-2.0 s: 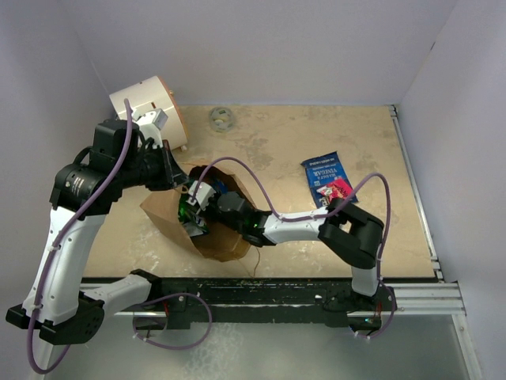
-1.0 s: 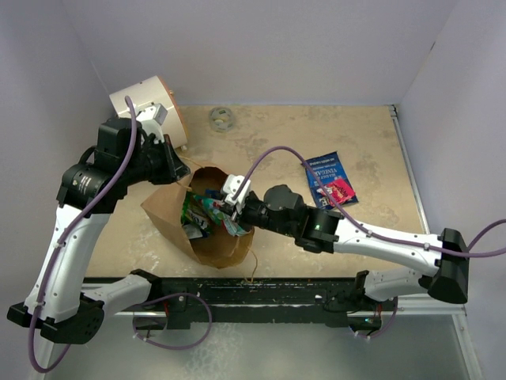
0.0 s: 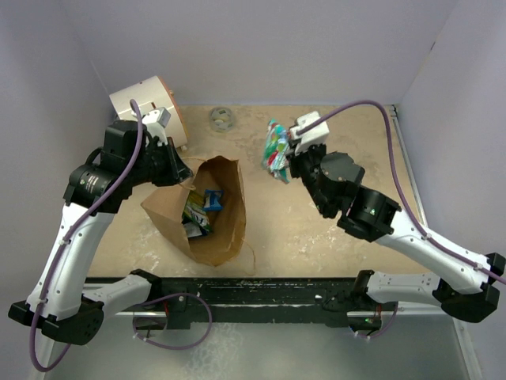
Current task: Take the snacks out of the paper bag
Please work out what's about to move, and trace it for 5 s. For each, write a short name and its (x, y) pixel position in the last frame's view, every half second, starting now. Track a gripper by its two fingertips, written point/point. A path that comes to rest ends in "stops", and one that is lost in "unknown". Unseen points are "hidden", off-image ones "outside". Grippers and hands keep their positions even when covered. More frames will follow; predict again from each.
brown paper bag: (198, 211) (201, 215) (201, 215) (201, 215) (202, 215) (202, 215) (201, 215) (199, 220) (196, 228) stops
teal snack packet: (277, 151) (333, 160) (350, 179) (344, 187) (339, 188) (332, 185) (335, 185) hidden (341, 184) stops
small blue snack packet: (213, 200) (214, 203) (214, 203) (214, 203) (214, 203) (214, 203) (214, 203) (216, 208) (214, 216) (214, 217) hidden
robot's left gripper: (192, 172)/(192, 172) (192, 173)/(192, 173) (194, 171)/(194, 171) (193, 170)/(193, 170) (191, 173)/(191, 173) (187, 177)/(187, 177) (185, 181)/(185, 181) (180, 186)/(180, 186) (189, 181)/(189, 181) (194, 176)/(194, 176) (195, 177)/(195, 177)
robot's right gripper: (290, 138)/(290, 138) (338, 134)/(338, 134) (360, 155)/(360, 155) (348, 163)/(348, 163) (326, 170)/(327, 170) (311, 176)/(324, 171) (293, 165)/(314, 157) (237, 177)/(258, 168) (208, 218)/(227, 205) (184, 242)/(198, 233) (175, 233)/(187, 230)

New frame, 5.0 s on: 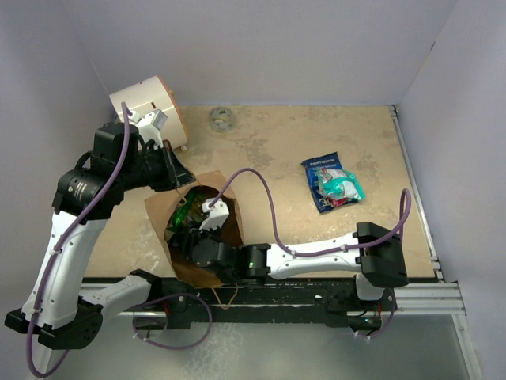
brown paper bag: (195, 229) (195, 227) (192, 219) (193, 222) (192, 223) (189, 222) (183, 218) (182, 214) (183, 211) (183, 210) (183, 203)
green Chuba cassava chips bag: (179, 218) (179, 216) (181, 208) (184, 216) (184, 221) (185, 226) (229, 204) (317, 153) (341, 170) (317, 191) (307, 222)
robot's left gripper: (195, 177)/(195, 177) (194, 174)/(194, 174) (192, 175)/(192, 175) (186, 178)/(186, 178) (180, 173)/(180, 173) (174, 170)/(174, 170) (170, 168)/(170, 168) (171, 164)/(171, 164) (171, 161)/(171, 161) (173, 162)/(173, 162) (178, 165)/(178, 165)
robot's right gripper: (177, 234)/(188, 231) (167, 225)/(182, 223) (174, 211)/(179, 211) (182, 208)/(182, 208) (176, 207)/(176, 207) (185, 210)/(185, 210) (243, 151)/(243, 151) (316, 108)/(316, 108) (340, 122)/(340, 122) (325, 158)/(325, 158) (313, 192)/(313, 192)

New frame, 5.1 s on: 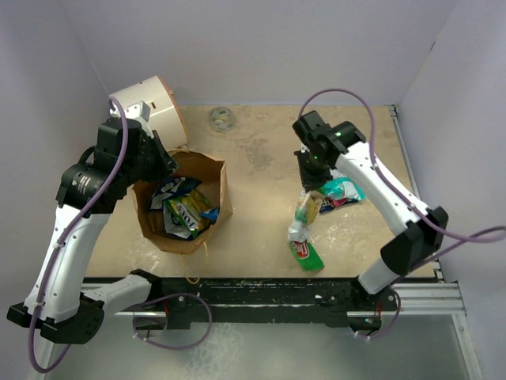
brown paper bag: (183, 202) (183, 215) (183, 225) (185, 229) (185, 231) (185, 232) (185, 232) (185, 232) (190, 228) (188, 226) (186, 225)
green Chuba cassava chips bag: (305, 227) (288, 210) (286, 201) stops
dark blue snack bag with white label: (173, 192) (171, 196) (170, 201) (171, 203) (170, 205) (170, 206) (171, 206) (175, 206) (178, 207) (174, 209) (174, 213)
green and yellow Fox's candy packet: (188, 212) (187, 219) (186, 223) (185, 225) (186, 227) (186, 227) (186, 228) (188, 231) (192, 233) (189, 232) (187, 231)
robot's left gripper: (177, 164)/(177, 164) (174, 157)/(174, 157) (175, 161)/(175, 161) (190, 161)/(190, 161) (195, 165)/(195, 165) (196, 165)/(196, 165) (197, 166)/(197, 166) (195, 164)/(195, 164) (194, 165)/(194, 165) (184, 167)/(184, 167) (170, 164)/(170, 164)
robot's right gripper: (308, 190)/(308, 190) (278, 172)/(278, 172) (271, 168)/(273, 166) (259, 170)/(277, 161) (237, 205)/(253, 194) (198, 249)/(207, 225) (168, 264)/(167, 236) (169, 226)/(171, 200) (169, 230)/(163, 208) (170, 209)/(170, 209) (184, 198)/(184, 198)

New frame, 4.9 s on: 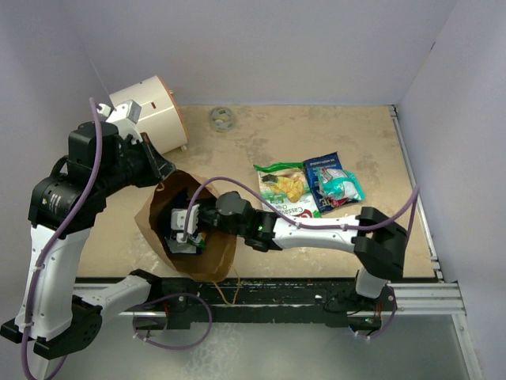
brown paper bag: (187, 226) (182, 221) (180, 223) (181, 224) (180, 222) (180, 222) (182, 223) (193, 208) (172, 197) (185, 205) (187, 213)
dark blue snack bag with white label: (173, 213) (179, 215) (201, 190) (267, 153) (285, 195) (298, 214) (293, 210) (291, 207) stops
small blue snack packet: hidden (198, 214) (198, 211) (198, 211) (198, 210) (198, 210) (200, 210) (211, 198) (183, 183) hidden hidden
green and yellow Fox's candy packet: (188, 232) (183, 227) (180, 226) (179, 224) (179, 223) (179, 222) (182, 224) (195, 214) hidden hidden hidden
robot's left gripper: (174, 165)/(174, 165) (172, 161)/(172, 161) (175, 160)/(175, 160) (175, 162)/(175, 162) (175, 154)/(175, 154) (177, 154)/(177, 154) (179, 158)/(179, 158) (178, 145)/(178, 145) (151, 128)/(151, 128) (209, 165)/(209, 165) (218, 188)/(218, 188)
robot's right gripper: (181, 202)/(181, 202) (188, 200)/(188, 200) (221, 165)/(221, 165) (301, 105)/(301, 105) (296, 163)/(296, 163) (304, 199)/(304, 199) (300, 190)/(300, 190) (293, 185)/(298, 182) (286, 173)/(302, 164) (276, 172)/(292, 163) (242, 204)/(256, 194)

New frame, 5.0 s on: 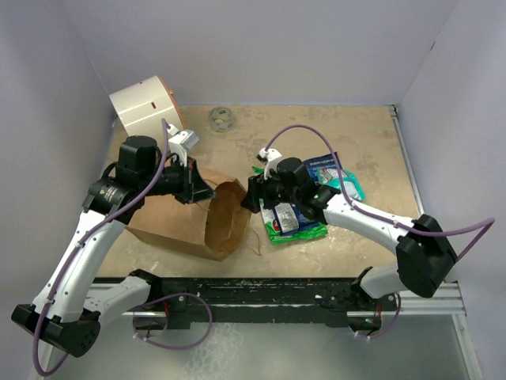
brown paper bag: (187, 213) (184, 218) (181, 217) (180, 216) (179, 214) (178, 211) stops
small blue snack packet: hidden hidden (198, 198) hidden hidden hidden (190, 203) (192, 214) (190, 213) (190, 208) (192, 216)
robot's left gripper: (217, 193)/(217, 193) (193, 211)/(193, 211) (178, 197)/(178, 197) (180, 195)/(180, 195) (181, 198)/(181, 198) (181, 199)/(181, 199) (181, 192)/(181, 192) (182, 189)/(182, 189) (185, 193)/(185, 193) (186, 189)/(186, 189) (184, 187)/(184, 187)
robot's right gripper: (242, 203)/(256, 196) (229, 226)/(243, 213) (219, 252)/(216, 232) (191, 231)/(189, 213) (191, 208)/(191, 191) (194, 195)/(195, 193) (201, 203)/(201, 203) (206, 234)/(205, 224) (195, 238)/(193, 211) (195, 229)/(195, 218) (202, 225)/(202, 225)

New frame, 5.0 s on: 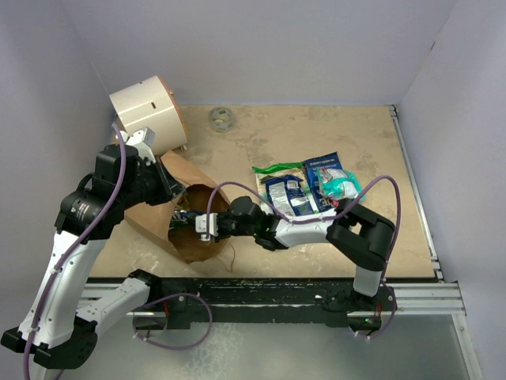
small blue snack packet: (192, 216) (217, 224) (238, 231) (290, 210) hidden hidden (297, 206) stops
robot's left gripper: (184, 187)/(184, 187) (184, 186)/(184, 186) (180, 185)/(180, 185) (178, 185)/(178, 185) (190, 197)/(190, 197) (190, 198)/(190, 198) (184, 196)/(184, 196) (180, 190)/(180, 190) (185, 190)/(185, 190) (183, 195)/(183, 195) (180, 197)/(180, 197)
robot's right gripper: (201, 224)/(201, 224) (205, 228)/(205, 228) (243, 231)/(243, 231) (286, 201)/(286, 201) (296, 194)/(296, 194) (271, 199)/(284, 194) (250, 214)/(266, 190) (197, 257)/(195, 230) (175, 240)/(175, 224) (168, 235)/(169, 220) (171, 218)/(171, 218)

